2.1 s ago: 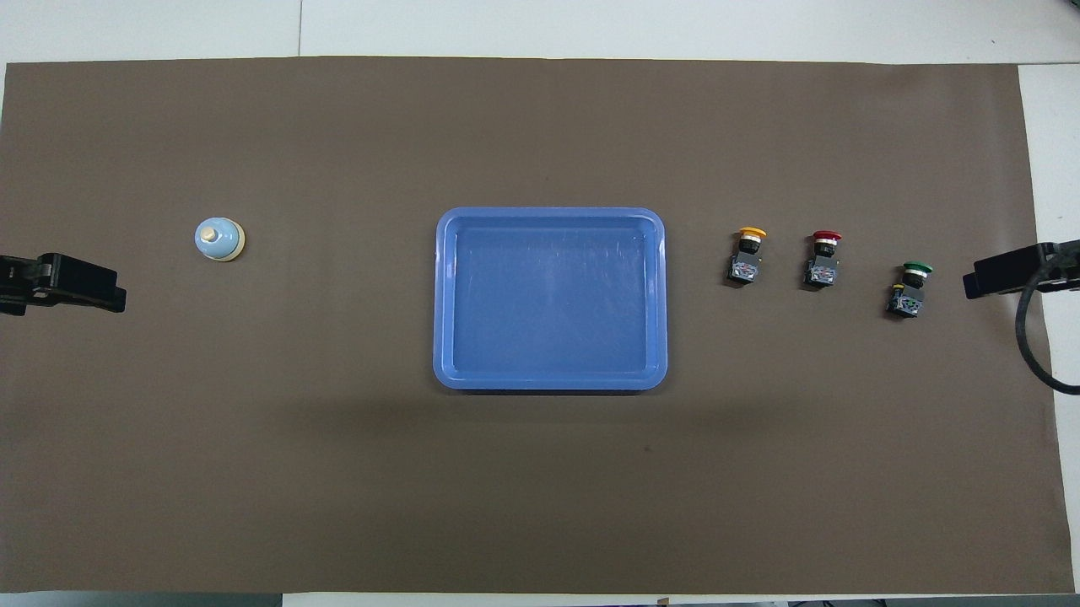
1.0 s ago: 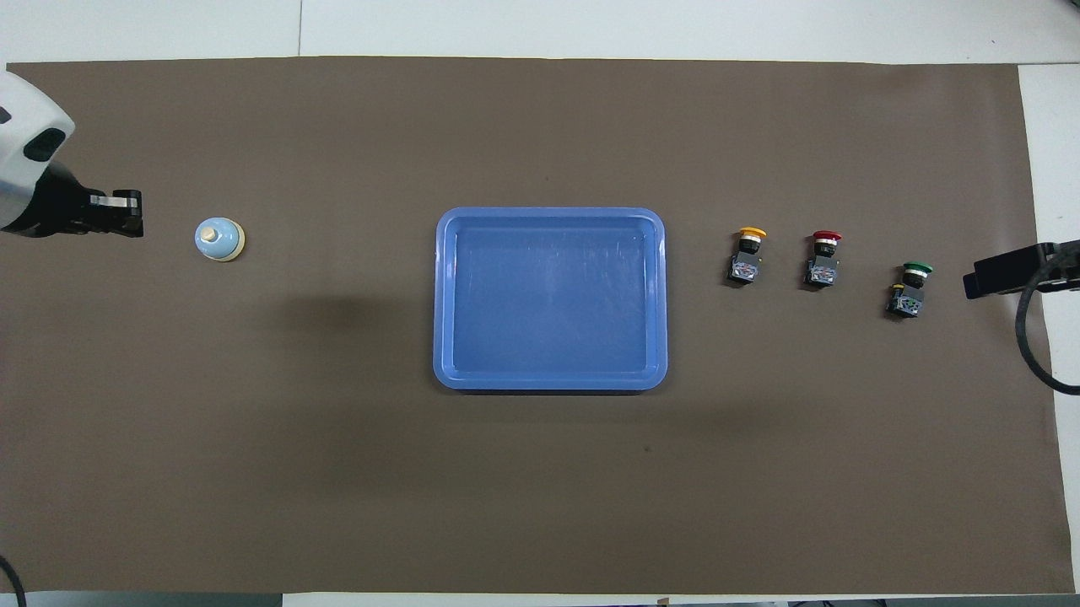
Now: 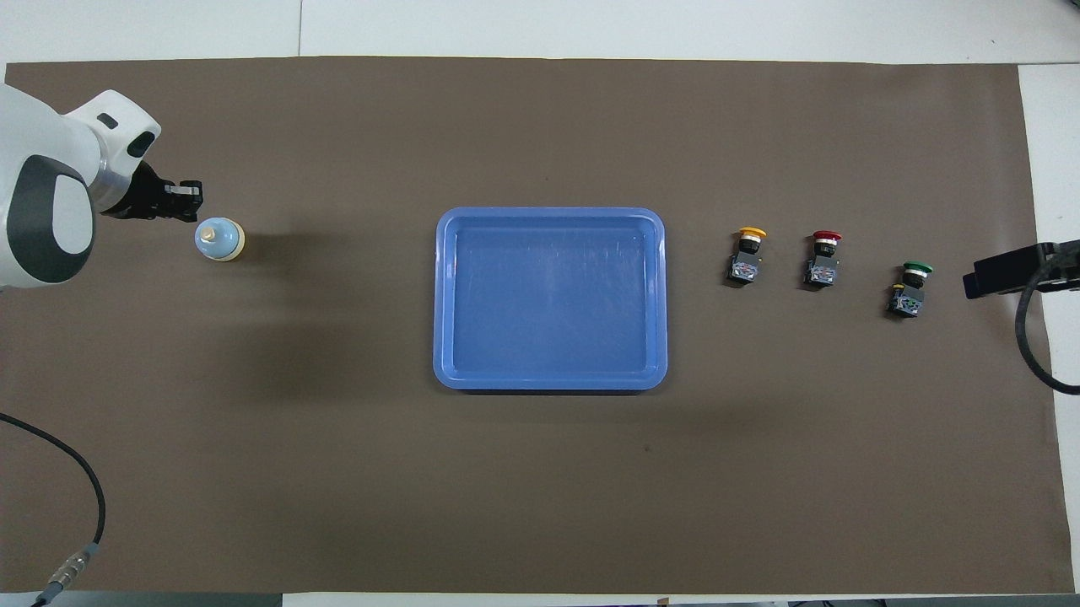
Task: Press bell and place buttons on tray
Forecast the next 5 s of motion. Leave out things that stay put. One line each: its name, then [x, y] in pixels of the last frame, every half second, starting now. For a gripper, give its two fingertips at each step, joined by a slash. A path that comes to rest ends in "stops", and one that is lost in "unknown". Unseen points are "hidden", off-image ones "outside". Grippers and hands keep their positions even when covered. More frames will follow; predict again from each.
robot's left gripper: [187, 209]/[187, 209] [195, 220]/[195, 220] [205, 229]/[205, 229] [196, 225]/[195, 225] [145, 229]/[97, 234] [110, 260]/[21, 268] [113, 277]/[23, 284] stops
robot's right gripper: [1072, 277]/[975, 285] [1072, 277]/[975, 285] [1072, 277]/[975, 285] [1072, 277]/[975, 285] [1071, 281]/[974, 289] [1070, 289]/[973, 297] [990, 278]/[900, 281] [847, 264]/[775, 259] [795, 254]/[734, 248] [778, 257]/[721, 251] [761, 259]/[711, 255]

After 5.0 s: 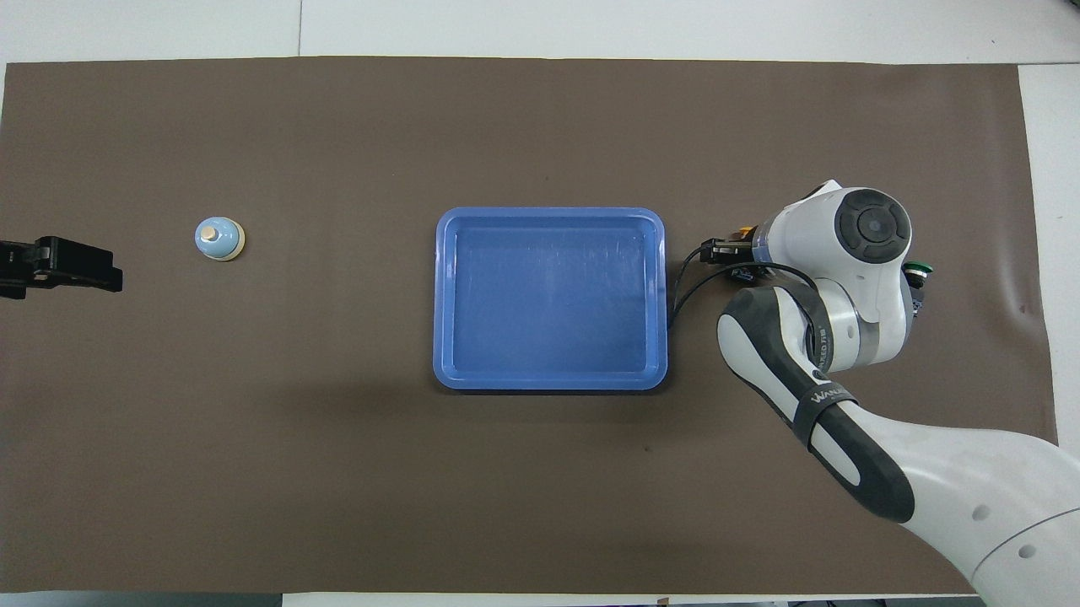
yellow-capped push button: [744, 255] [739, 255] [741, 246] [670, 246] [613, 275] [608, 280] stops
robot's right gripper: [761, 259]/[711, 255] [750, 258]/[724, 255] [754, 248]/[727, 246] [686, 250]/[656, 246] [624, 280]/[596, 277] [621, 286]/[594, 282] [626, 290]/[592, 286] [666, 273]/[605, 263] [794, 240]/[726, 229] [869, 250]/[805, 240] [869, 269]/[810, 259]

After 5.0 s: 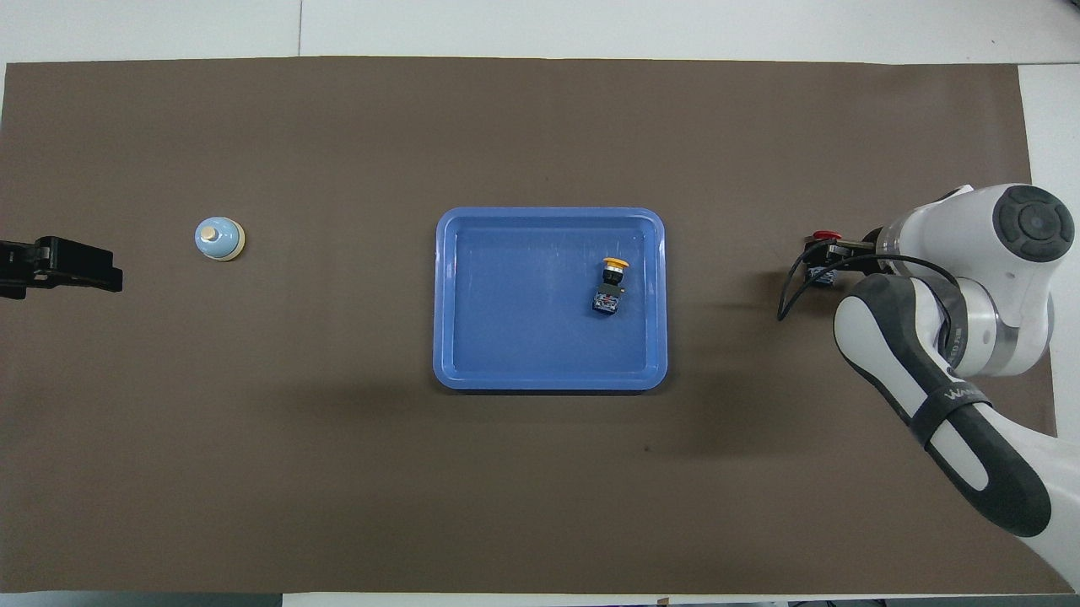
red-capped push button: [822, 258] [823, 258] [814, 253] [796, 244] hidden hidden hidden hidden [547, 285] stops
robot's right gripper: [869, 269]/[810, 259] [852, 273]/[799, 264] [830, 268]/[805, 265] [738, 246]/[710, 241] [607, 288]/[579, 284] [557, 295]/[531, 291] [558, 295]/[533, 291] [581, 294]/[523, 284] [696, 241]/[630, 225] [877, 229]/[807, 220] [947, 265]/[884, 257]

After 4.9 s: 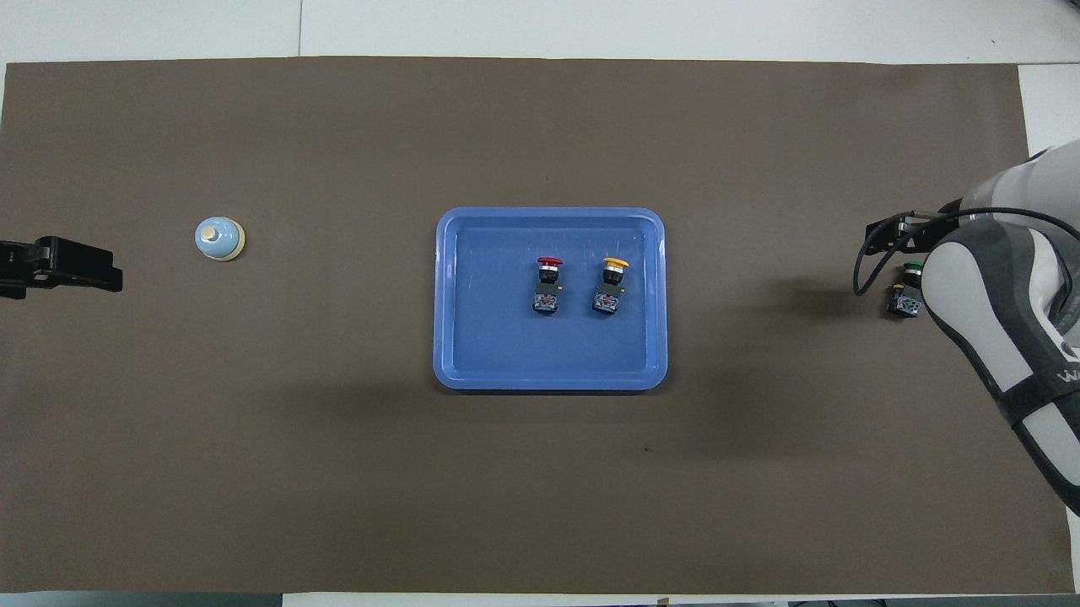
green-capped push button: [910, 288] [910, 288] [910, 288] [905, 288] [868, 281] [746, 248] [636, 254] hidden hidden hidden [491, 309]
robot's right gripper: [937, 255]/[871, 246] [949, 281]/[887, 272] [934, 289]/[876, 280] [915, 288]/[887, 284] [896, 280]/[870, 276] [779, 240]/[751, 235] [615, 260]/[587, 255] [522, 289]/[496, 287] [503, 301]/[478, 301] [511, 306]/[469, 305] [527, 301]/[466, 295]

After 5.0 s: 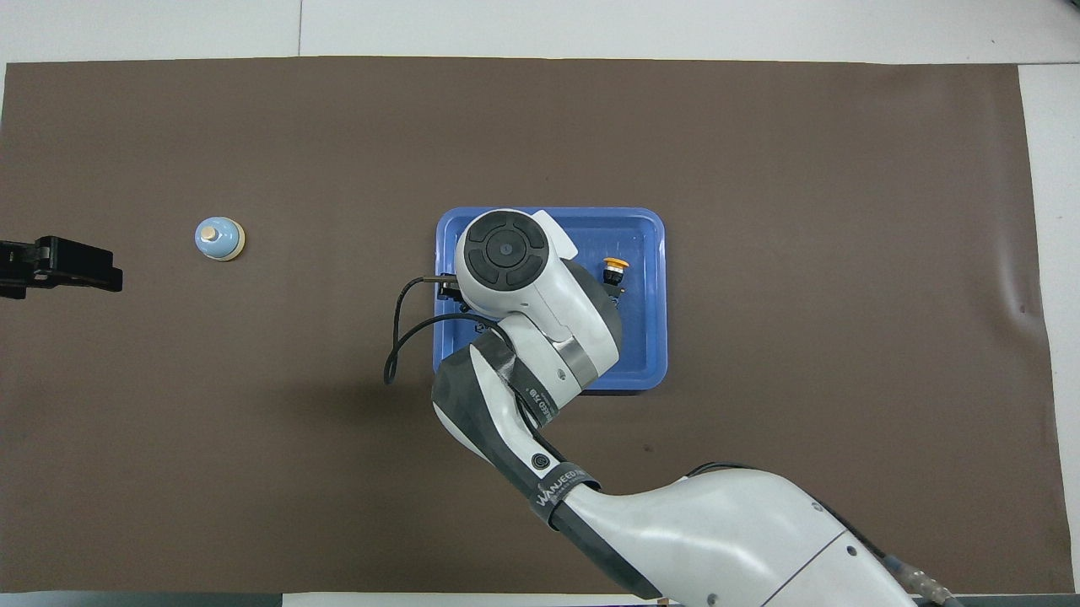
robot's left gripper: [105, 277]/[16, 285] [105, 277]/[16, 285] [105, 277]/[16, 285] [105, 273]/[17, 282] [132, 251]/[104, 253] [184, 220]/[183, 220] [206, 227]/[205, 227] [209, 228]/[209, 228] [202, 225]/[202, 225] [189, 226]/[188, 226] [113, 235]/[50, 241]
robot's right gripper: [527, 301]/[466, 295] [632, 257]/[561, 241] [854, 212]/[773, 209] [990, 237]/[900, 248] [1075, 300]/[971, 312] outside/[980, 304] [1068, 292]/[967, 302] stops

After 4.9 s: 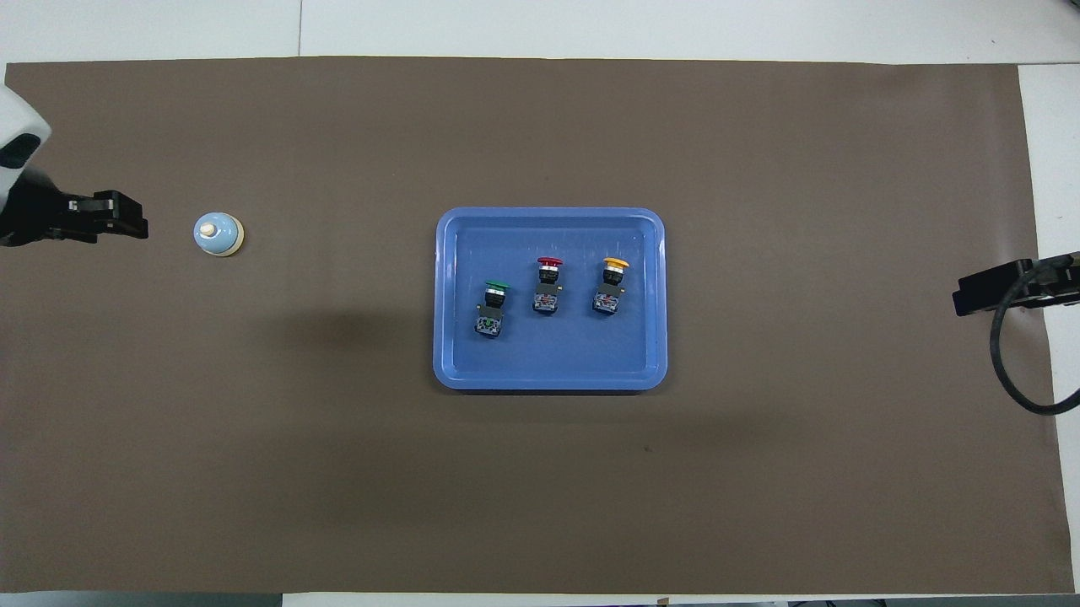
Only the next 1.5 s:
robot's left gripper: [138, 223]/[96, 228] [105, 280]/[14, 286] [110, 292]/[19, 297] [120, 296]/[29, 301]

